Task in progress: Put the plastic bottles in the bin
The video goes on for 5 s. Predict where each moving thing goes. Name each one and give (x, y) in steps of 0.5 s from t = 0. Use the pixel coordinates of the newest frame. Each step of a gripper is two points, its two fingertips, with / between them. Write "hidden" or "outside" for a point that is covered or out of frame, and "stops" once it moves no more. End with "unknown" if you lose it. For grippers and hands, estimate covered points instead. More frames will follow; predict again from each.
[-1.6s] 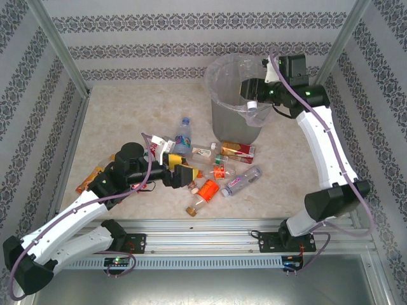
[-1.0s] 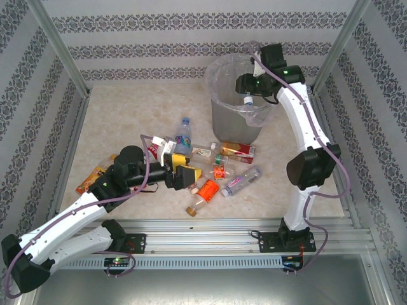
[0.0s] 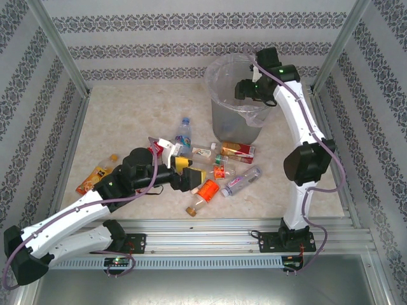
orange-label bottle with gold cap: (203, 196) (203, 196) (203, 196) (203, 196) (203, 196) (203, 196) (203, 196) (204, 196) (208, 187) (207, 172) (202, 161)
robot's left gripper: (193, 163)/(206, 173) (193, 167)/(208, 177) (187, 179)/(202, 188) (191, 187)/(206, 197) (198, 185)/(213, 195) (200, 186)/(214, 196) (201, 188)/(214, 197) (202, 191)/(214, 200) (205, 190)/(215, 197) (209, 171)/(219, 173) (200, 158)/(209, 159)
robot's right gripper: (240, 95)/(257, 97) (246, 100)/(264, 102) (241, 134)/(259, 133) (234, 161)/(250, 159) (232, 174)/(248, 173) (233, 177)/(249, 176) (234, 178)/(251, 178) (236, 179)/(253, 178) (236, 181)/(252, 180) (227, 181)/(238, 181) (218, 185)/(227, 184)

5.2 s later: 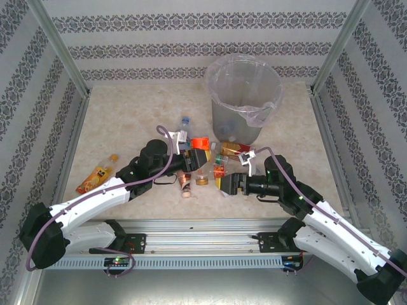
orange-label bottle with gold cap: (201, 158) (202, 154) (204, 154) (207, 153) (212, 149) (225, 132) (237, 114) (246, 91) (245, 75) (240, 85) (239, 101)
robot's left gripper: (201, 154)/(209, 154) (203, 152)/(209, 149) (205, 151)/(211, 147) (207, 152)/(212, 148) (211, 152)/(216, 148) (207, 150)/(215, 143) (197, 146)/(206, 148) (190, 163)/(204, 168) (185, 169)/(200, 174) (183, 172)/(200, 178) (180, 173)/(198, 179)
robot's right gripper: (216, 182)/(225, 182) (207, 177)/(217, 176) (203, 172)/(211, 171) (203, 171)/(210, 170) (208, 172)/(214, 171) (212, 169)/(218, 168) (230, 151)/(237, 150) (242, 107)/(250, 108) (241, 88)/(249, 89) (237, 99)/(245, 100) (234, 99)/(248, 99)

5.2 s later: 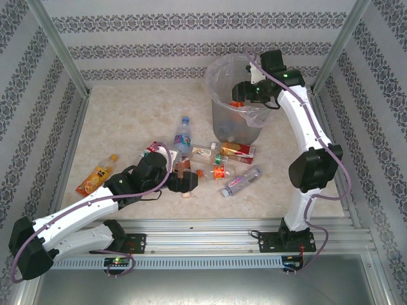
clear bottle with purple-red label: (242, 181) (242, 181) (242, 181) (242, 181) (242, 181) (242, 181) (242, 180) (240, 180) (251, 155) (261, 130) (264, 99)
robot's left gripper: (178, 172)/(197, 178) (175, 170)/(195, 175) (172, 171)/(191, 174) (180, 172)/(197, 178) (188, 172)/(203, 180) (193, 169)/(206, 178) (192, 168)/(205, 178) (191, 169)/(205, 179) (191, 167)/(204, 177) (191, 165)/(204, 174) (190, 163)/(204, 172)
robot's right gripper: (235, 97)/(250, 98) (244, 90)/(260, 90) (243, 131)/(259, 129) (246, 162)/(261, 165) (248, 174)/(264, 184) (242, 173)/(256, 184) (240, 172)/(252, 183) (240, 173)/(251, 182) (250, 167)/(257, 174) (262, 142)/(271, 146) (264, 86)/(276, 88)

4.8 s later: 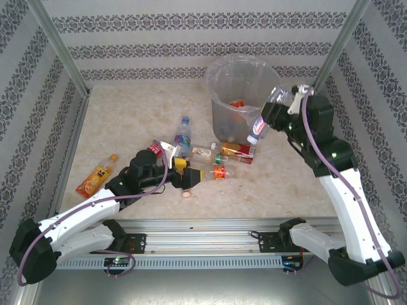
clear bottle with purple-red label: (267, 115) (260, 76) (257, 80) (253, 88) (248, 97) stops
robot's left gripper: (190, 163)/(203, 172) (190, 161)/(203, 170) (190, 161)/(203, 170) (189, 160)/(202, 169) (185, 160)/(199, 169) (175, 165)/(193, 172) (169, 173)/(190, 176) (170, 172)/(192, 172) (173, 170)/(193, 168) (175, 172)/(192, 169) (179, 170)/(192, 168)
robot's right gripper: (267, 106)/(278, 109) (259, 68)/(271, 70) (256, 64)/(269, 64) (251, 77)/(264, 76) (247, 82)/(266, 80) (244, 106)/(264, 104) (235, 157)/(255, 156) (234, 171)/(251, 172) (231, 170)/(248, 172) (228, 169)/(245, 171) (227, 173)/(243, 174)

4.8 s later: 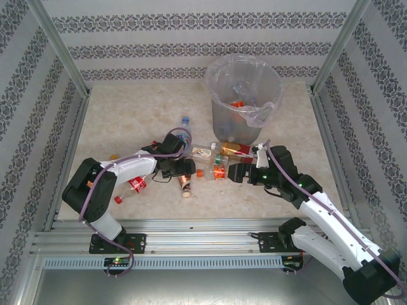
brown coffee bottle: (184, 177) (189, 168) (194, 158) (199, 148) (203, 144) (215, 126) (235, 93) (247, 68) (247, 86) (248, 108) (245, 117)
robot's left gripper: (176, 173)/(192, 171) (181, 168)/(191, 166) (185, 154)/(195, 151) (193, 146)/(201, 141) (196, 143)/(204, 138) (192, 134)/(204, 129) (195, 132)/(205, 133) (191, 131)/(201, 135) (185, 135)/(197, 138) (183, 137)/(197, 140) (184, 141)/(198, 144)
robot's right gripper: (228, 171)/(245, 172) (224, 172)/(240, 174) (211, 170)/(224, 172) (198, 164)/(210, 166) (200, 163)/(206, 164) (213, 149)/(219, 149) (232, 109)/(239, 109) (244, 88)/(252, 88) (244, 96)/(254, 96) (244, 91)/(260, 90) (248, 114)/(266, 113)

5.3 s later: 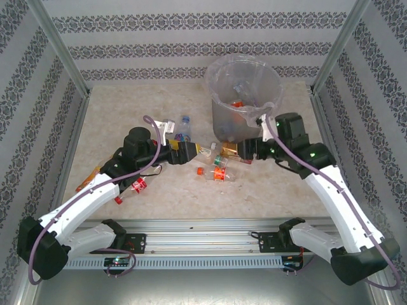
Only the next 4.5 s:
clear bottle with orange cap: (217, 173) (217, 173) (217, 173) (217, 173) (215, 176) (215, 174) (217, 161) (222, 125) (231, 85) (235, 74)
robot's left gripper: (185, 144)/(199, 147) (184, 144)/(197, 147) (181, 145)/(193, 149) (179, 148)/(192, 152) (176, 147)/(189, 151) (174, 148)/(188, 153) (173, 146)/(187, 150) (179, 131)/(194, 135) (180, 110)/(195, 112) (182, 121)/(196, 124)
robot's right gripper: (239, 147)/(256, 144) (223, 173)/(242, 165) (218, 176)/(234, 165) (216, 179)/(231, 168) (213, 185)/(227, 173) (214, 183)/(224, 176) (214, 175)/(225, 169) (216, 138)/(228, 135) (224, 95)/(236, 94) (229, 86)/(240, 86)

